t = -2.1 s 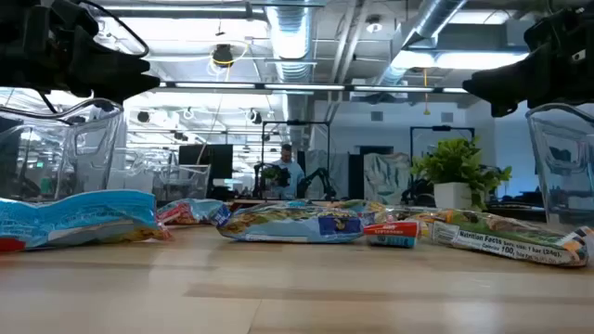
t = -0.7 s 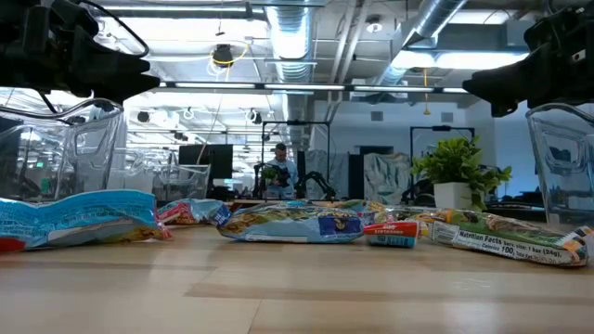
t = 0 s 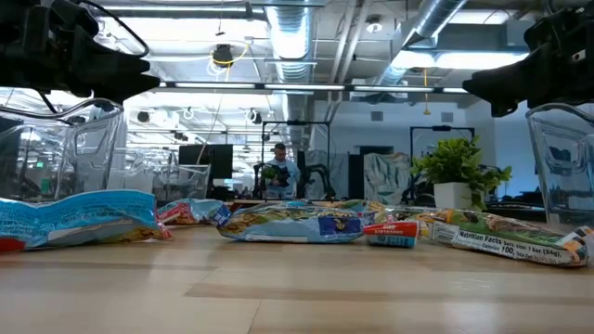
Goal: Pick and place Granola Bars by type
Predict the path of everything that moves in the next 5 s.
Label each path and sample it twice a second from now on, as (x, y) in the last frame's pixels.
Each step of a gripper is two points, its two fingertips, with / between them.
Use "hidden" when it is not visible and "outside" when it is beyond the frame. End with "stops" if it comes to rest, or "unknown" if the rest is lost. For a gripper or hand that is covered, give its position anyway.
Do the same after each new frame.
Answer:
robot's left gripper: (160, 81)/(150, 68) (160, 81)/(150, 68) (160, 83)/(150, 63) (160, 95)/(159, 65) (160, 99)/(162, 71) (160, 71)/(154, 38) (158, 31)/outside outside (257, 47)/(260, 33) (285, 130)/(281, 128) (281, 167)/(276, 168)
robot's right gripper: (471, 81)/(462, 87) (471, 81)/(462, 87) (471, 81)/(462, 87) (471, 79)/(462, 85) (473, 28)/(465, 47) (465, 39)/(459, 56) (478, 2)/(469, 21) outside outside outside outside

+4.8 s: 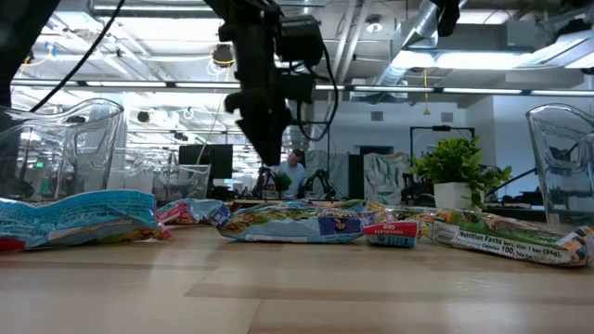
dark blue granola bar: hidden hidden hidden hidden hidden hidden hidden (278, 211) (278, 203) (264, 168) (240, 118)
robot's left gripper: (278, 166)/(271, 167) (285, 176)/(289, 176) (263, 197)/(277, 200) (263, 209)/(281, 209) (275, 206)/(294, 202) (279, 204)/(297, 201) (271, 214)/(290, 211) (279, 213)/(287, 211) (283, 209)/(283, 209) (285, 158)/(285, 158) (240, 114)/(240, 114)
robot's right gripper: outside outside outside outside stops

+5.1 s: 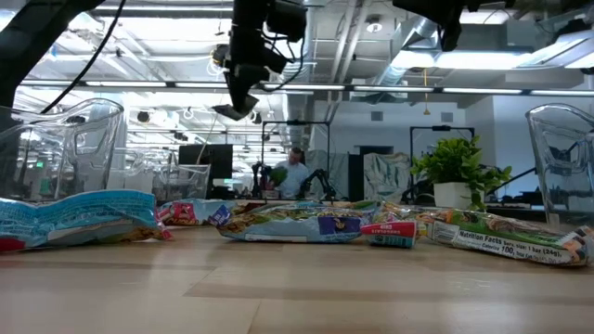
dark blue granola bar: (236, 109) (195, 125) (162, 137) hidden hidden hidden hidden hidden hidden hidden hidden
blue and orange granola bar: (360, 212) (360, 212) (360, 212) (360, 212) (360, 212) (360, 212) (360, 212) (360, 212) (361, 212) (363, 212) (369, 166)
robot's left gripper: (236, 111)/(236, 111) (193, 108)/(193, 108) (156, 143)/(156, 143) (147, 144)/(150, 148) (165, 120)/(170, 121) (179, 57)/(185, 50) (180, 53)/(185, 45) (180, 53)/(186, 45) (181, 56)/(187, 49) stops
robot's right gripper: outside/(391, 0) outside/(392, 0) outside/(389, 12) (384, 6)/(384, 22) (371, 65)/(375, 78) (362, 131)/(369, 137) (370, 180)/(378, 183) (364, 193)/(373, 195) (370, 203)/(377, 205) (373, 204)/(373, 204) (354, 160)/(354, 160)

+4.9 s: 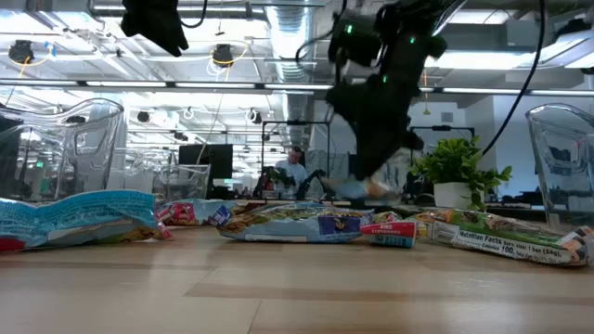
blue and orange granola bar: (361, 189) (401, 72) (524, 11) (592, 90) hidden hidden hidden hidden hidden hidden hidden
light blue and red granola bar: (306, 212) (306, 212) (306, 212) (306, 212) (306, 212) (306, 212) (306, 212) (306, 212) (306, 212) (308, 212) (317, 203)
robot's left gripper: (182, 57)/(188, 50) (189, 52)/(195, 47) (222, 52)/(228, 48) (256, 99)/(260, 96) (268, 105)/(272, 97) (297, 154)/(307, 143) (304, 181)/(320, 170) (300, 199)/(322, 189) (305, 211)/(327, 204) (303, 212)/(318, 210) (313, 209)/(316, 208)
robot's right gripper: (358, 179)/(358, 179) (386, 64)/(386, 64) outside outside outside (511, 32)/(518, 55) (489, 43)/(494, 60) (486, 44)/(491, 59) (486, 43)/(490, 59) (485, 42)/(490, 58) (476, 48)/(482, 62)

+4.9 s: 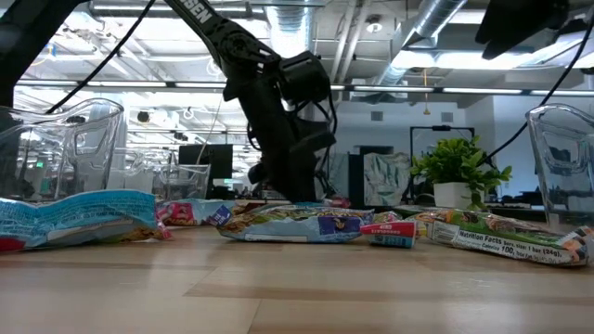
light blue and red granola bar: (315, 210) (326, 174) (265, 78) (228, 19) hidden (3, 87) hidden hidden hidden hidden hidden
dark blue and silver granola bar: (420, 215) (420, 215) (420, 215) (420, 215) (420, 215) (420, 215) (420, 215) (420, 215) (421, 216) (420, 210) (402, 180)
robot's left gripper: (310, 211)/(315, 210) (324, 175)/(325, 174) (280, 88)/(281, 87) outside outside outside outside outside outside outside outside
robot's right gripper: (478, 47)/(484, 61) (466, 55)/(473, 67) (446, 67)/(451, 74) (404, 69)/(404, 77) (427, 110)/(426, 118) (432, 127)/(431, 134) (433, 153)/(434, 160) (425, 202)/(431, 202) (424, 208)/(430, 206) (429, 220)/(432, 217) (414, 204)/(414, 204)

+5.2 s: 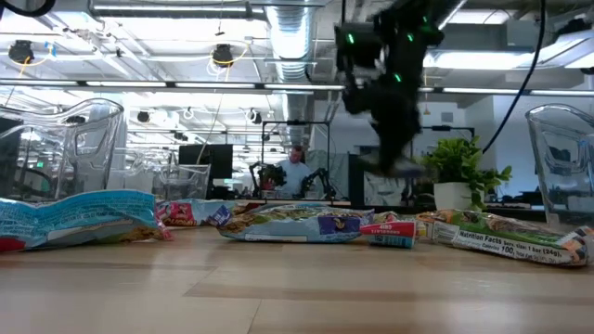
dark blue and silver granola bar: (395, 168) (331, 116) (271, 86) (227, 141) (226, 190) (228, 199) (228, 199) (228, 199) (228, 199) (228, 203) (227, 206)
robot's left gripper: outside outside (24, 79)/(16, 83) (113, 90)/(113, 96) (140, 91)/(141, 98) (175, 72)/(176, 81) (236, 117)/(234, 120) (230, 165)/(223, 166) (235, 188)/(228, 190) (241, 194)/(233, 197) (234, 204)/(226, 207)
robot's right gripper: (382, 172)/(383, 172) (291, 80)/(292, 81) (275, 89)/(275, 90) (221, 133)/(223, 136) (244, 134)/(254, 149) (303, 46)/(308, 60) outside/(376, 0) outside outside outside outside

